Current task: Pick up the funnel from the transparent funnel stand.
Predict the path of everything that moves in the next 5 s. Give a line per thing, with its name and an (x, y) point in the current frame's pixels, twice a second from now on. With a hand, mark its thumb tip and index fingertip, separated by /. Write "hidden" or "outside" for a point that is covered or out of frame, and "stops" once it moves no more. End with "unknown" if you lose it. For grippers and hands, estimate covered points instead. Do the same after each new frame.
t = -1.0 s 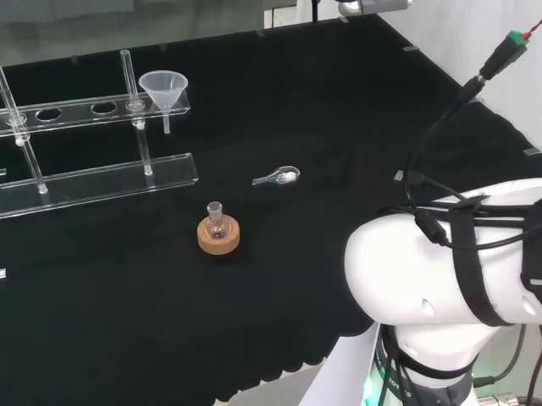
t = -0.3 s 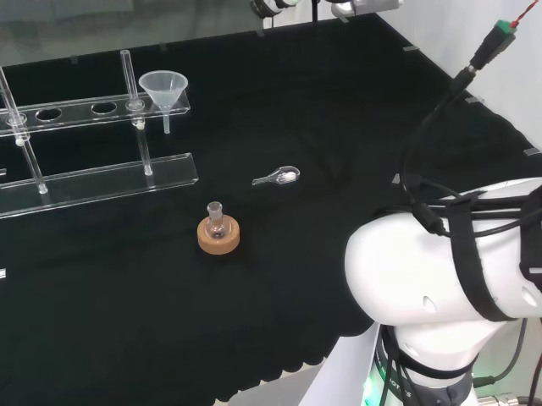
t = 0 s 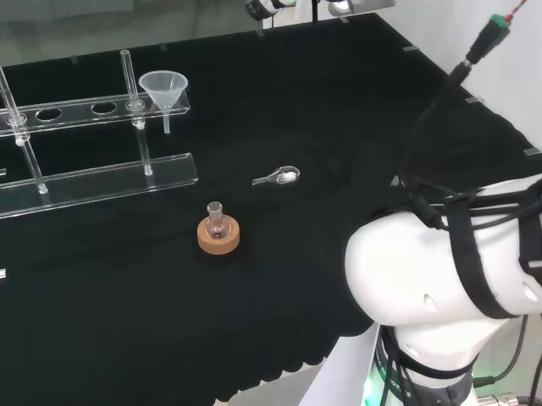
robot hand: (251, 13)/(258, 0) (233, 28)/(238, 0) (206, 45)/(209, 0) (185, 66)/(188, 7) (171, 78)/(172, 18) (159, 81)/(161, 24) (149, 92)/(153, 37) (143, 101)/(148, 50) (148, 104)/(152, 60) (154, 107)/(157, 69) (154, 105)/(156, 70)

